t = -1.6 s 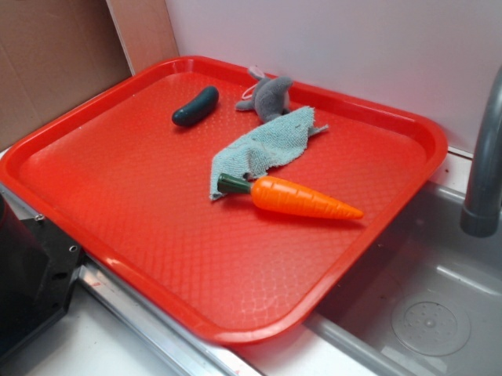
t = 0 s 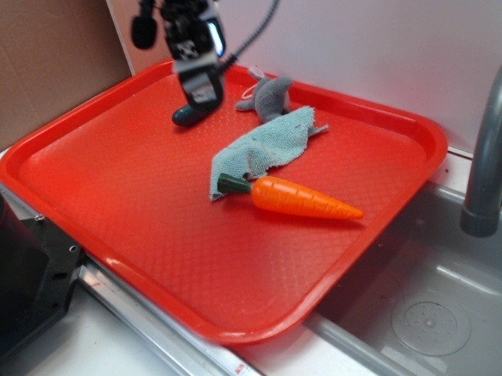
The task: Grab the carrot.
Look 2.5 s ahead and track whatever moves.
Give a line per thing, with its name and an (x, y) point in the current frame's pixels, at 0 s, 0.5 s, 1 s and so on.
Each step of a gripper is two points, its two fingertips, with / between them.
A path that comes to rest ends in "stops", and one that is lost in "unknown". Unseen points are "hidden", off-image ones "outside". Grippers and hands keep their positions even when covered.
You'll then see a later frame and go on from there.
orange toy carrot: (291, 198) (291, 198) (291, 196) (270, 163) (236, 111) (169, 15)
robot's right gripper: (221, 63)/(222, 98) (286, 140)/(281, 183) (296, 185)/(288, 231) (290, 195)/(286, 229) (235, 109)/(250, 133) (157, 11)/(194, 17)

